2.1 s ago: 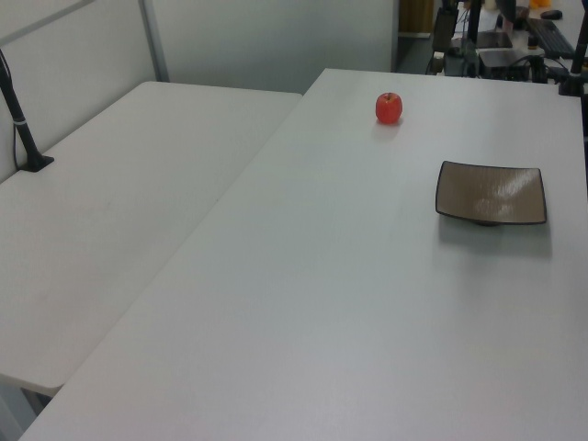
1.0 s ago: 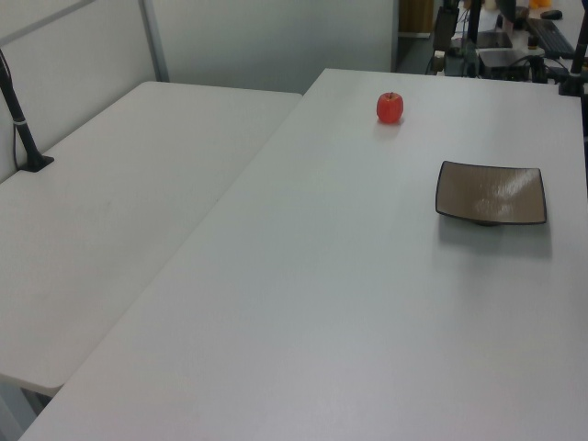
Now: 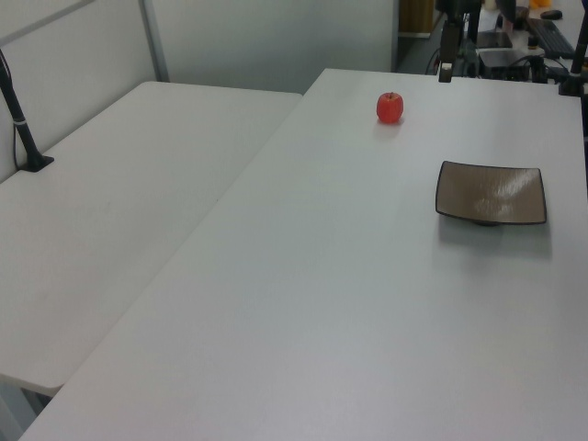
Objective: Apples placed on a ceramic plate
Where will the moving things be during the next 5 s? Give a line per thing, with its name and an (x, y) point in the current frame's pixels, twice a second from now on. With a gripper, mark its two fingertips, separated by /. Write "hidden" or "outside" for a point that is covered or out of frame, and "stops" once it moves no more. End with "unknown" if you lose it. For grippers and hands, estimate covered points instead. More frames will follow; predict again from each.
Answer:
red apple: (390, 108) (390, 108) (390, 108) (390, 108) (390, 108) (390, 108) (389, 108) (388, 108) (387, 104) (381, 80) (392, 68)
gripper: (449, 68)/(445, 82) (450, 74)/(446, 87) (440, 83)/(435, 98) (420, 75)/(410, 92) (406, 68)/(394, 87) (399, 75)/(382, 91) (393, 95)/(374, 108) (392, 101)/(375, 113) (389, 100)/(377, 111) (381, 73)/(368, 84) (390, 65)/(378, 75)

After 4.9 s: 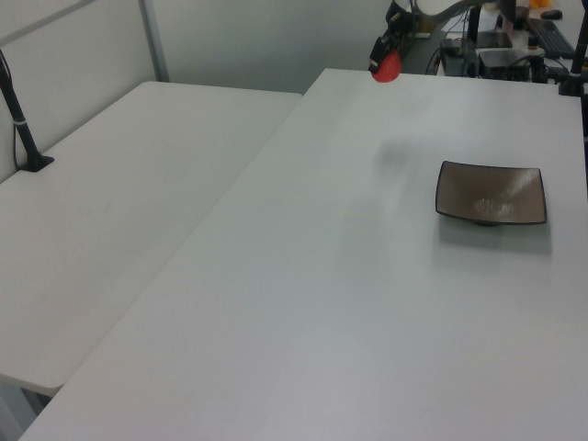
red apple: (385, 66) (420, 75) (461, 103) (489, 136) (492, 166) (489, 179) (490, 186) (497, 191) stops
gripper: (385, 62)/(374, 72) (417, 75)/(408, 85) (456, 104)/(452, 114) (483, 139)/(482, 151) (484, 164)/(483, 177) (479, 177)/(478, 192) (480, 179)/(479, 194) (481, 172)/(479, 191) (475, 138)/(473, 156) (476, 72)/(471, 87) (470, 48)/(458, 59)

